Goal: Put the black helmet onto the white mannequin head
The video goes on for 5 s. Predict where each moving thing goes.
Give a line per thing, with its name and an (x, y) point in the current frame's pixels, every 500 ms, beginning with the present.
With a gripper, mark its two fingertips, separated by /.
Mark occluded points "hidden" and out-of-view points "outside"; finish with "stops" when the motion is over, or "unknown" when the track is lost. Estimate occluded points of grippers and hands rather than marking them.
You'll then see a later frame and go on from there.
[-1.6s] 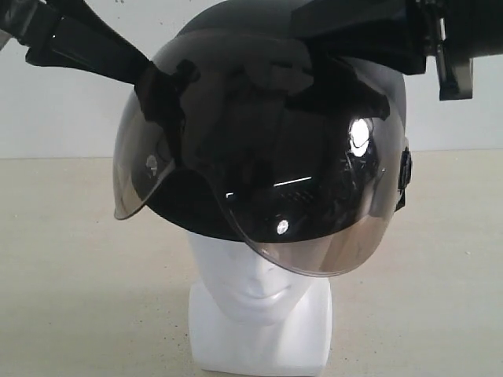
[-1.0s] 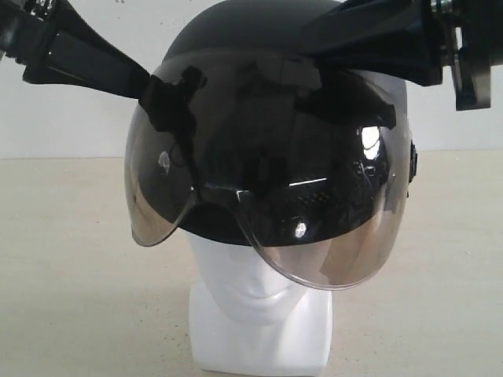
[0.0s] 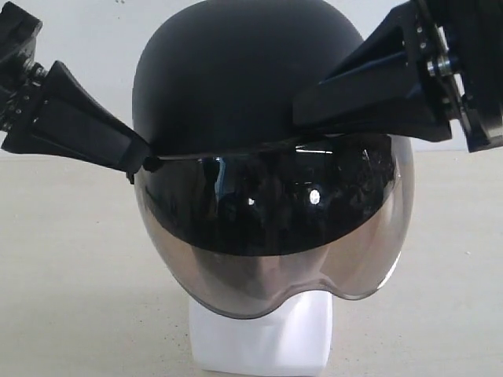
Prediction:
black helmet with tinted visor: (270, 156) (261, 155) (257, 156) (266, 163) (263, 163) (261, 163) stops
left gripper: (138, 166)/(147, 151) (142, 179)/(151, 164) (132, 183)/(141, 168) (81, 153)/(91, 137) (100, 140)/(107, 125) (118, 127)/(124, 114) (128, 116)/(133, 104) (110, 112)/(116, 99) (56, 110)/(63, 94) (4, 111)/(12, 90) outside
right gripper: (296, 123)/(296, 102) (312, 178)/(311, 158) (350, 196)/(349, 176) (447, 94)/(447, 76) (429, 117)/(429, 100) (411, 141)/(411, 123) (402, 157)/(401, 139) (429, 144)/(428, 125) (446, 155)/(444, 135) (451, 175)/(449, 155) (451, 175)/(449, 155)

